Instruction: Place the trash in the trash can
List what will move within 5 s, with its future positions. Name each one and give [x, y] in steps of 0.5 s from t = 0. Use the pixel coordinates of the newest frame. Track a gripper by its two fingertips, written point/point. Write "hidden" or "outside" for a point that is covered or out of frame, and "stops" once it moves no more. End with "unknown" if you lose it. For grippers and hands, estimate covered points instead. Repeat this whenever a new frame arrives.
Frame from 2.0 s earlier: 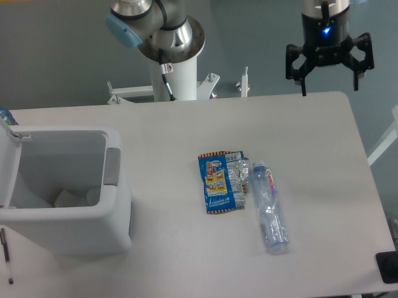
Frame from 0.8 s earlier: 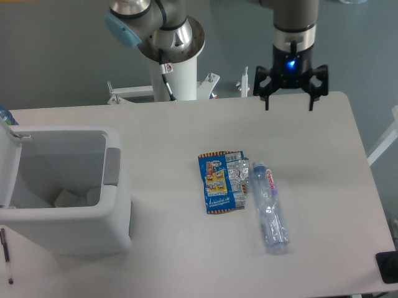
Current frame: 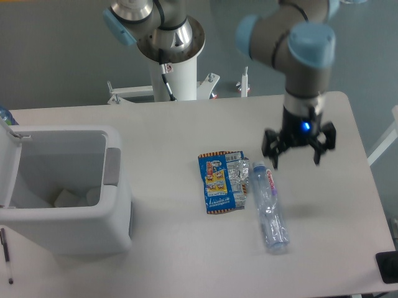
gripper: [317, 164]/[279, 168] [320, 219]/[282, 222] [300, 240]/[264, 240] [304, 245]/[268, 245] [296, 245]/[261, 246] [294, 245]/[260, 245] [290, 244]/[261, 244] [288, 244]/[263, 244] [287, 244]/[264, 244] [287, 244]/[265, 244] [285, 244]/[267, 244]

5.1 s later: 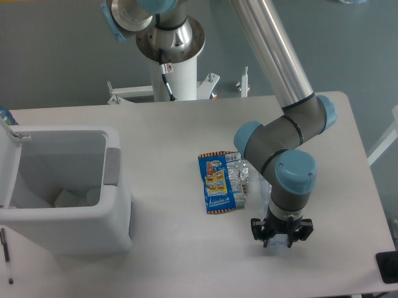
clear plastic bottle: [271, 206] [292, 204] [298, 205] [295, 208] [240, 196] [189, 187] [123, 186] [51, 188] [49, 190] [77, 197] [77, 197]
gripper: [286, 245]/[268, 244] [309, 245]/[288, 245] [332, 245]/[308, 247] [333, 248]/[306, 252] [271, 232]/[240, 234] [222, 223]/[187, 223] [155, 222]/[119, 219] [45, 231]/[9, 223] [37, 227]/outside [64, 220]/outside [241, 202]/[188, 205]

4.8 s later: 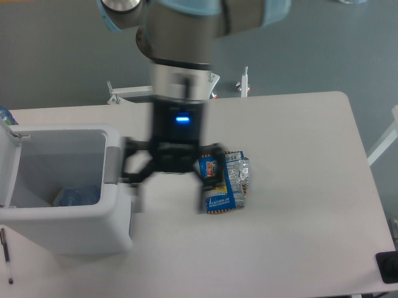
blue snack wrapper: [224, 182] [224, 182] [224, 182] [224, 182] [224, 182] [224, 182] [224, 182] [228, 183] [247, 185] [283, 183] [250, 170]
gripper: [192, 210]/[133, 208] [268, 191]/[222, 194] [273, 172]/[235, 171] [269, 166]/[236, 160] [257, 167]/[226, 159] [256, 169]/[225, 161] [245, 167]/[240, 166] [247, 169]/[247, 169] [264, 170]/[264, 170] [274, 172]/[274, 172] [254, 162]/[254, 162]

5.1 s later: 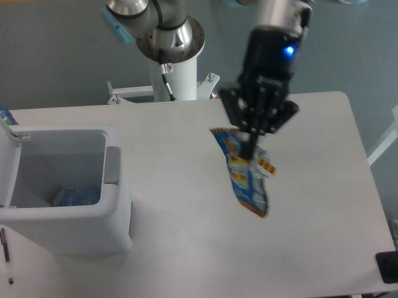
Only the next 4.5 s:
blue snack wrapper: [246, 169] [158, 148] [75, 144] [49, 157] [50, 166] [73, 173] [82, 177] [67, 185] [63, 188] [63, 188]
gripper: [246, 159]/[246, 159] [113, 108]/[113, 108] outside outside [8, 156]/[7, 155] [68, 167]/[9, 147] [153, 167]/[96, 157] [126, 173]/[68, 165] [188, 171]/[132, 173] [324, 134]/[270, 146]

